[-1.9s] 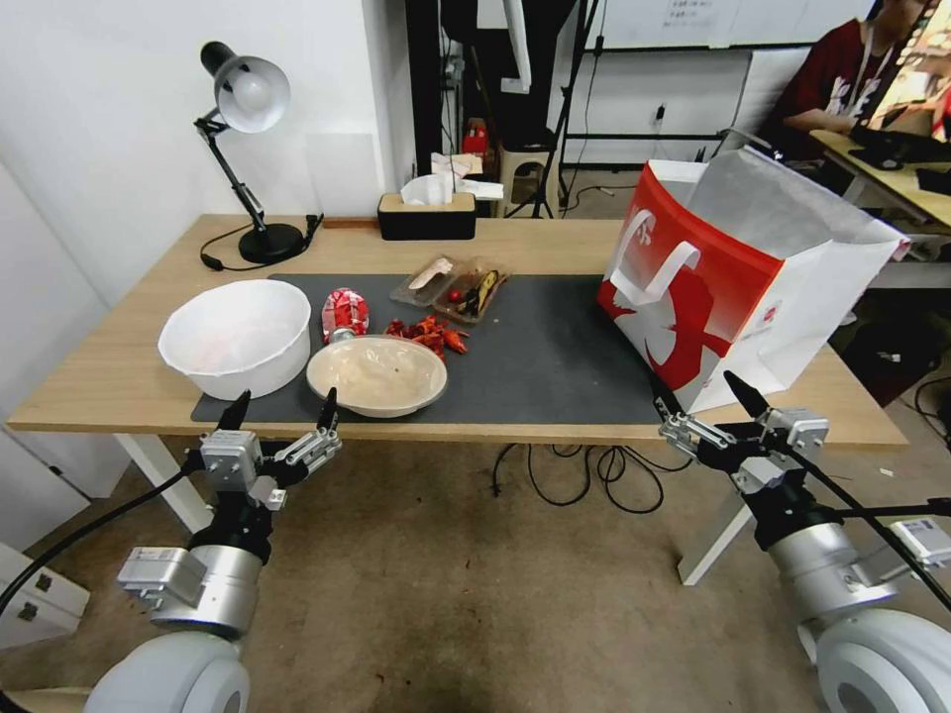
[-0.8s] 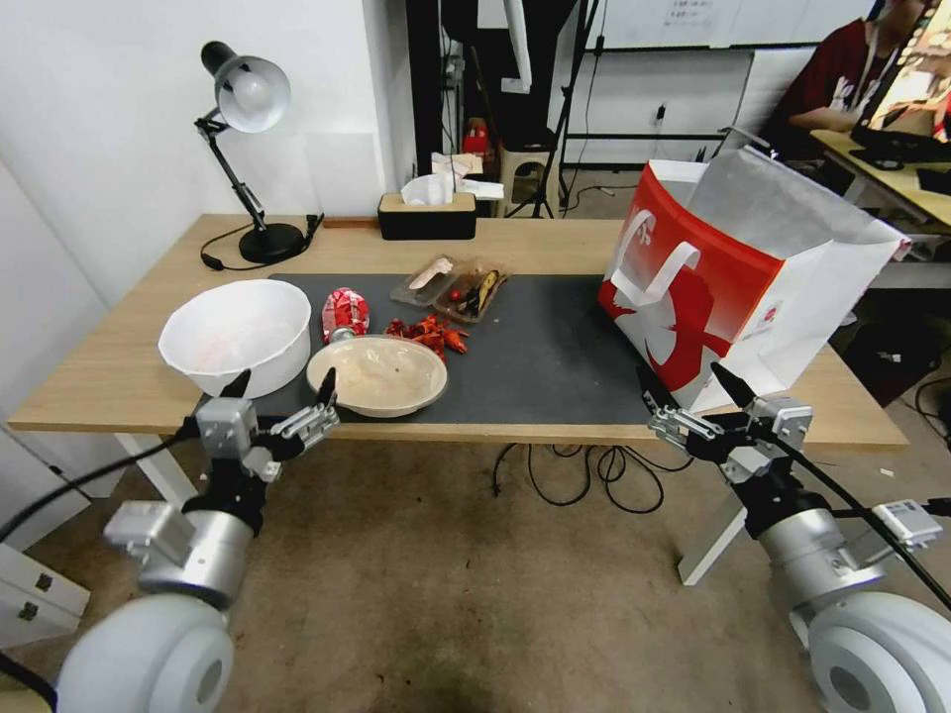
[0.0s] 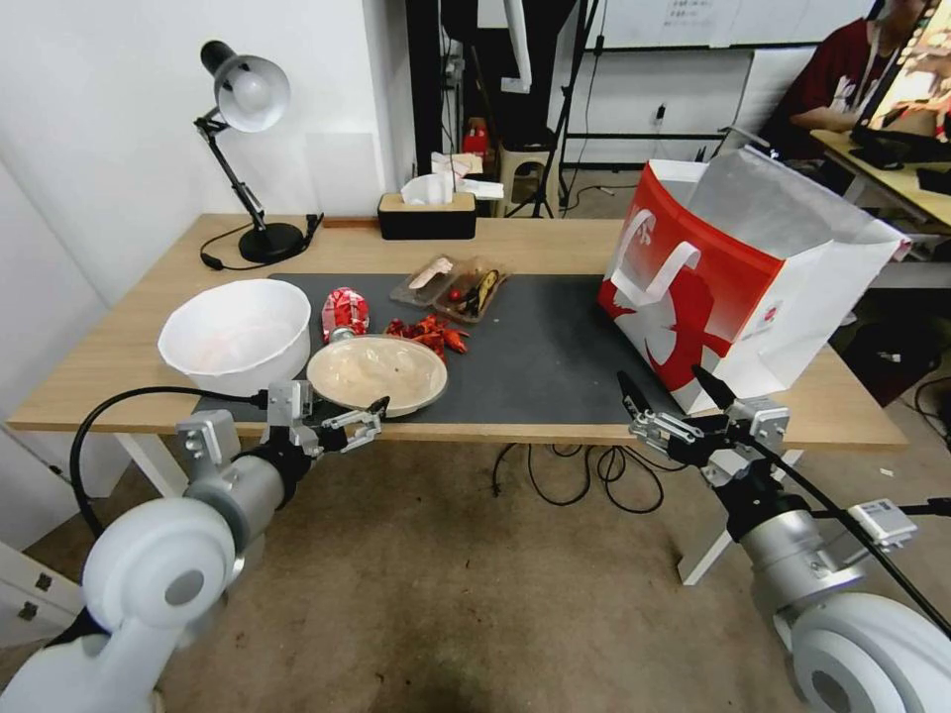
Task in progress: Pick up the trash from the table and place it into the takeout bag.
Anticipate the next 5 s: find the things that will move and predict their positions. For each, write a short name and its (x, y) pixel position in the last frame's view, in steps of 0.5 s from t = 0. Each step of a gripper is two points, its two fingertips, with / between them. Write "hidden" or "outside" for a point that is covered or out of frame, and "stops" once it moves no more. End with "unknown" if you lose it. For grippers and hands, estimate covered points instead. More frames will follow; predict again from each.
beige round plastic lid: (376, 374) (376, 374) (377, 380) (378, 388) (376, 385) (416, 319) (484, 214) (553, 108) (701, 61) (872, 55) (817, 82)
robot's left gripper: (323, 403)/(386, 397) (318, 402)/(377, 395) (333, 402)/(371, 397) (349, 395)/(355, 394) (346, 387)/(346, 387) (341, 325)/(342, 325) (379, 193)/(379, 193) (511, 83)/(511, 83) (662, 4)/(662, 4) outside (774, 41)/(774, 41)

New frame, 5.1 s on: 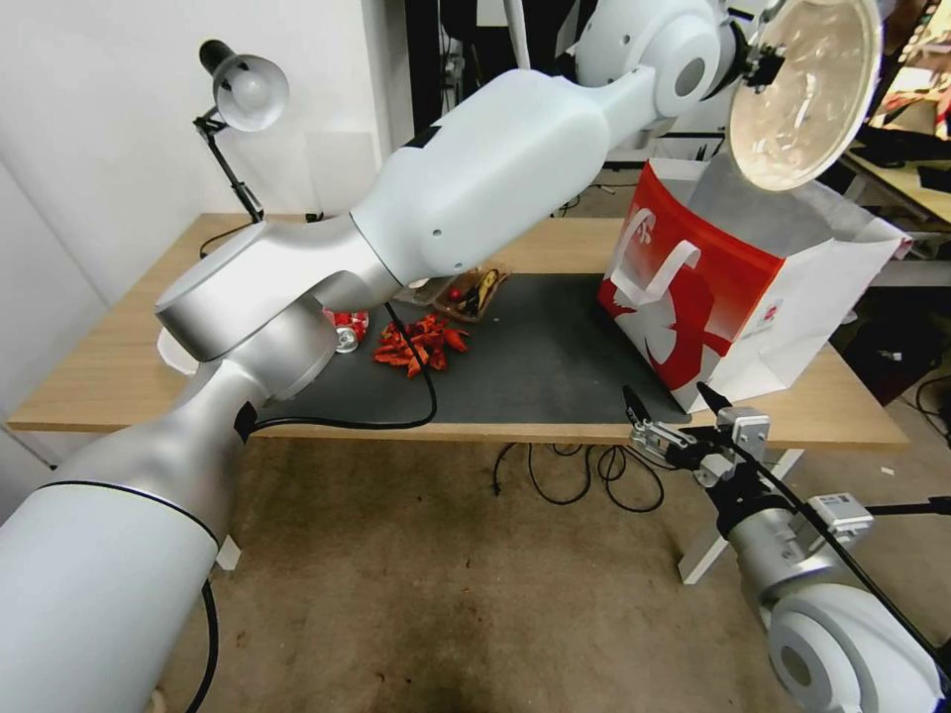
beige round plastic lid: (805, 88) (804, 108) hidden hidden hidden hidden hidden hidden hidden hidden hidden
robot's left gripper: (776, 46)/(776, 46) (767, 66)/(803, 75) (729, 13)/(819, 27) outside (314, 98)/(387, 94) (290, 262)/(363, 266) (259, 324)/(340, 328) (252, 342)/(334, 344) (275, 286)/(356, 301) (312, 167)/(381, 184) (368, 211)/(423, 228)
robot's right gripper: (701, 382)/(629, 385) (699, 382)/(627, 385) (691, 381)/(620, 385) (693, 364)/(619, 370) (686, 357)/(613, 365) (696, 353)/(622, 361) (711, 348)/(635, 354) (713, 346)/(636, 352) (707, 353)/(630, 360) (704, 360)/(627, 367) (704, 365)/(629, 372)

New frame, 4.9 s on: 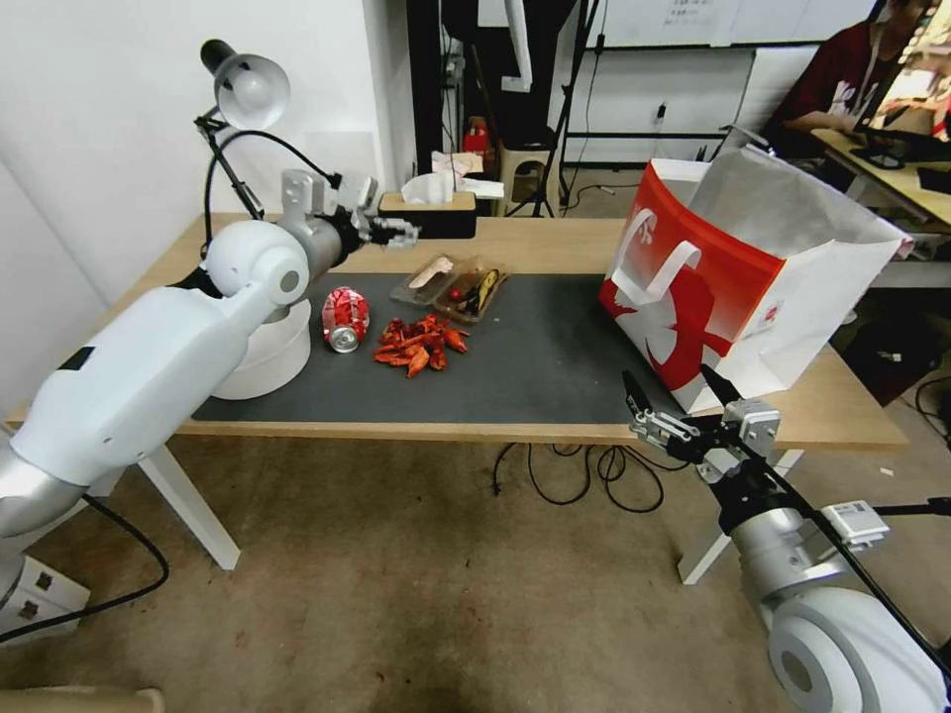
crushed red soda can: (345, 319) (345, 319) (345, 319) (345, 319) (345, 319) (344, 319) (341, 319) (327, 316) stops
robot's left gripper: (369, 200)/(425, 216) (356, 257)/(404, 285) (332, 270)/(379, 300) (334, 279)/(379, 310) (333, 284)/(377, 317) (331, 284)/(372, 314) (328, 286)/(373, 314) (308, 284)/(356, 310) (314, 280)/(363, 304) (301, 281)/(348, 310) (320, 270)/(370, 297)

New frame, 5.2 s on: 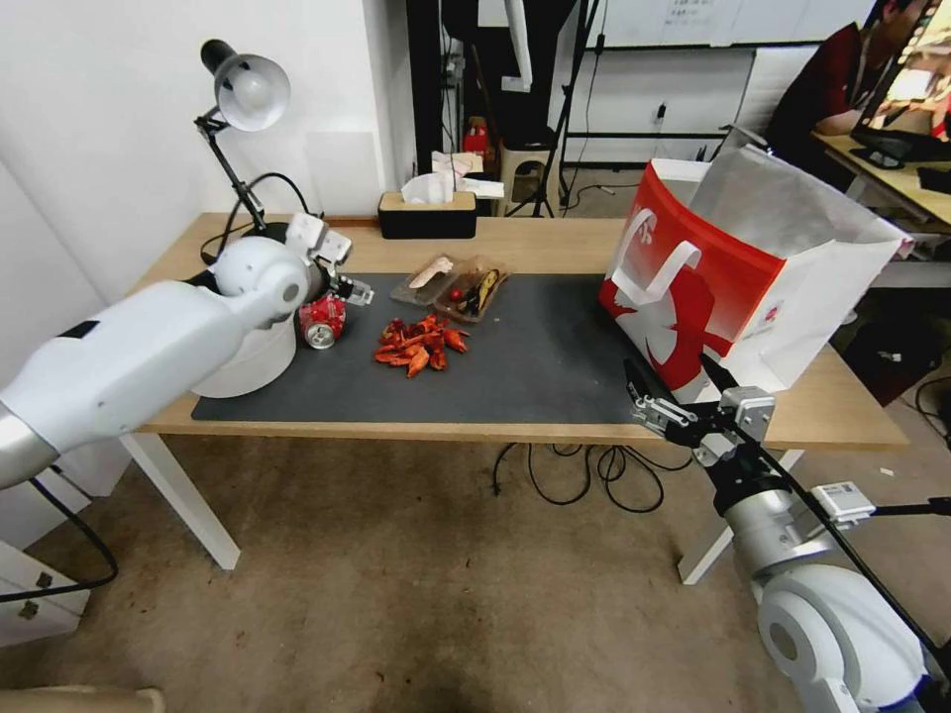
crushed red soda can: (322, 316) (322, 316) (325, 315) (323, 312) (320, 308) (327, 282) (373, 202) (518, 62) (681, 14) (735, 68) (789, 121)
white plastic bowl: (220, 337) (220, 337) (214, 329) (199, 328) (182, 329) (172, 330) stops
robot's left gripper: (322, 270)/(372, 290) (292, 276)/(343, 283) (281, 287)/(332, 295) (299, 301)/(342, 310) (320, 301)/(336, 304) (330, 291)/(330, 291) (370, 199)/(370, 199) (548, 35)/(548, 36) outside (796, 55)/(797, 56) (820, 116)/(820, 116)
robot's right gripper: (704, 353)/(631, 358) (712, 346)/(637, 353) (713, 345)/(638, 351) (716, 345)/(641, 351) (716, 340)/(641, 346) (717, 339)/(642, 346) (718, 334)/(642, 341) (732, 327)/(651, 337) (766, 323)/(679, 333) (775, 322)/(688, 330) (753, 325)/(670, 333)

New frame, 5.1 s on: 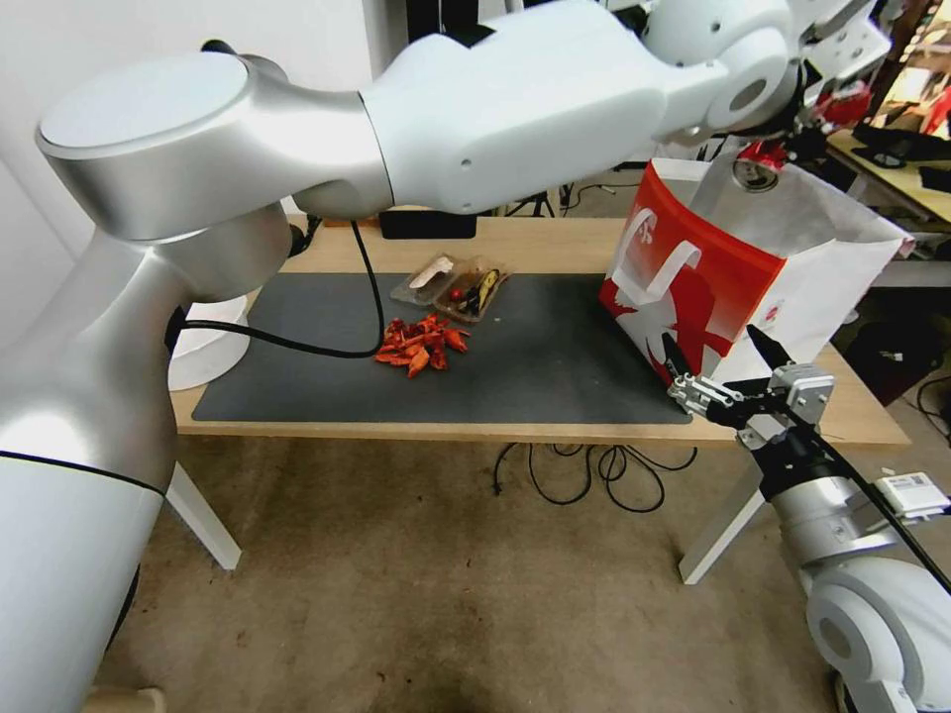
robot's left gripper: (820, 126)/(822, 128) (790, 124)/(825, 158) outside/(820, 25) outside (232, 60)/(312, 72) (236, 212)/(309, 216) (232, 305)/(309, 313) (215, 321)/(296, 333) (229, 366)/(312, 376) (246, 387)/(328, 397) (251, 391)/(332, 401)
robot's right gripper: (753, 325)/(669, 333) (752, 326)/(670, 334) (751, 322)/(668, 330) (749, 305)/(666, 315) (762, 295)/(678, 303) (752, 320)/(672, 322) (743, 341)/(664, 340) (746, 344)/(664, 343) (726, 360)/(641, 359) (690, 381)/(603, 384) (673, 382)/(586, 387)

